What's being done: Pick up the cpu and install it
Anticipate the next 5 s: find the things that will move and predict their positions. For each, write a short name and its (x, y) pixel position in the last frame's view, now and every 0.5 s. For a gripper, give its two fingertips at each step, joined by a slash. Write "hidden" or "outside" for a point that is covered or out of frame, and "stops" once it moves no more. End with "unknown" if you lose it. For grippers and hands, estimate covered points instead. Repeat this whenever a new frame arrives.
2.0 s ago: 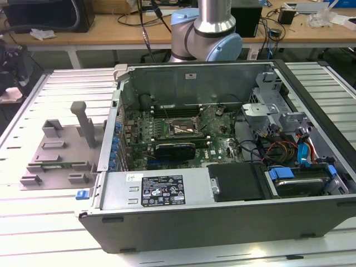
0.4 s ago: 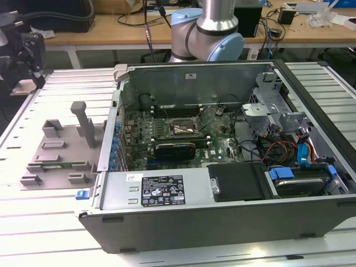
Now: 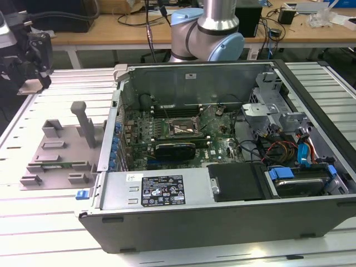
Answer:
square silver CPU chip: (31, 87) (44, 86) (58, 86) (69, 85) (81, 84) (90, 84) (100, 84) (110, 83) (120, 83) (130, 83) (139, 82)
gripper: (48, 84)/(25, 85) (59, 84)/(36, 85) (71, 84)/(48, 85) (86, 84)/(63, 85) (97, 84)/(74, 84) (106, 83)/(83, 84) (115, 83)/(93, 84) (124, 83)/(102, 84) (134, 83)/(112, 84) (144, 83)/(122, 84) (156, 83)/(134, 83)

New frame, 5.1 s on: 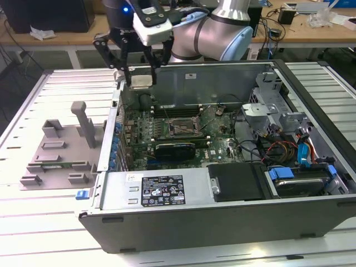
square silver CPU chip: (141, 82) (149, 82) (155, 82) (160, 84) (165, 86) (170, 88) (174, 90) (176, 92) (179, 93) (182, 95) (184, 97)
gripper: (158, 83)/(136, 83) (166, 82)/(144, 83) (167, 83)/(145, 84) (172, 85)/(151, 86) (177, 87)/(155, 88) (182, 89)/(161, 90) (184, 90)/(163, 90) (188, 91)/(168, 92) (192, 94)/(172, 95) (193, 97)/(174, 98) (193, 98)/(174, 99)

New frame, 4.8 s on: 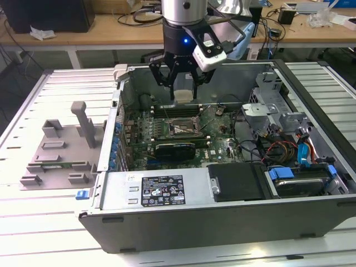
square silver CPU chip: (184, 96) (184, 98) (184, 100) (184, 103) (184, 105) (184, 106) stops
gripper: (193, 98)/(174, 98) (193, 99)/(174, 99) (193, 101)/(175, 102) (193, 104)/(175, 104) (193, 106)/(175, 107) stops

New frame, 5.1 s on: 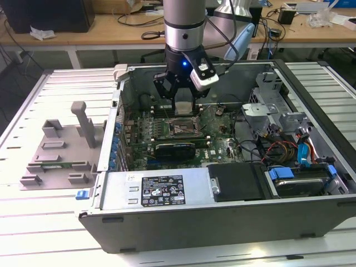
gripper: (192, 109)/(175, 109) (193, 110)/(175, 108) (193, 111)/(176, 108) (193, 112)/(177, 107) (193, 113)/(178, 107) (192, 114)/(179, 107) (192, 115)/(180, 106) (191, 116)/(181, 106) (190, 117)/(182, 106) stops

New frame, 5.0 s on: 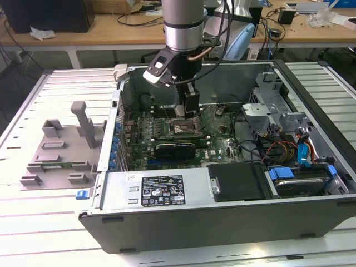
square silver CPU chip: (184, 111) (184, 111) (183, 112) (183, 113) (183, 114) (183, 116) (183, 117) (183, 118) (183, 119) stops
gripper: (188, 118)/(184, 107) (187, 118)/(185, 107) (187, 119)/(185, 108) (187, 121)/(185, 109) (187, 122)/(184, 111) (187, 123)/(184, 112) (187, 126)/(184, 115) (187, 126)/(184, 115) (186, 126)/(184, 115) (186, 127)/(184, 116) (186, 129)/(184, 118)

